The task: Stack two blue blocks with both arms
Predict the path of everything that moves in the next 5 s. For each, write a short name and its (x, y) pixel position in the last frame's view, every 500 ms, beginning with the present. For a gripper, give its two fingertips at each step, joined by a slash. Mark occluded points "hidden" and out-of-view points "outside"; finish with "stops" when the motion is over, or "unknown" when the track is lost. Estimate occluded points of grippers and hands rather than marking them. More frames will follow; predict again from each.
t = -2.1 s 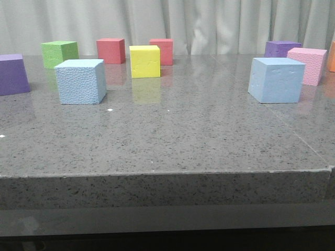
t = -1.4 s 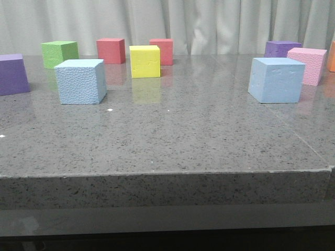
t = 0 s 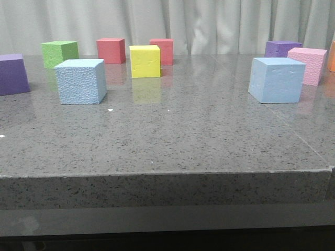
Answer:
smooth blue block: (276, 80) (276, 80) (276, 80) (276, 80) (276, 80) (276, 80) (276, 80) (275, 80) (263, 69) (236, 49) (194, 69)
robot's right gripper: outside outside outside outside outside outside (246, 43)/(288, 46) (238, 69)/(277, 71) (245, 61)/(275, 62) (197, 31)/(232, 36) (164, 56)/(197, 59)

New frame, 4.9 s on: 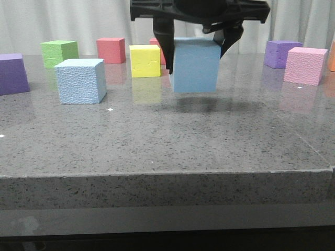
smooth blue block: (195, 65) (191, 86) stops
textured blue block: (81, 82) (81, 82) (81, 82) (81, 82) (81, 82) (81, 82) (81, 82) (81, 82) (81, 82) (82, 79) (115, 27)
robot's left gripper: outside outside outside outside outside outside outside outside (73, 36)/(107, 35) (82, 57)/(110, 57) (115, 2)/(139, 2)
robot's right gripper: (165, 52)/(199, 55) (155, 67)/(197, 70) outside/(230, 1) outside outside outside stops

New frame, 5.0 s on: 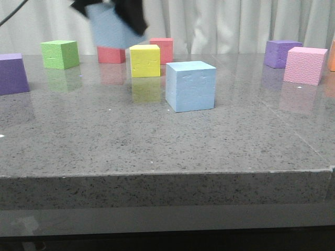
textured blue block: (116, 26) (162, 34) (190, 41) (190, 43) stops
robot's left gripper: outside/(141, 1) outside (197, 9)/(206, 17) (197, 7)/(207, 16) outside outside outside outside outside outside outside

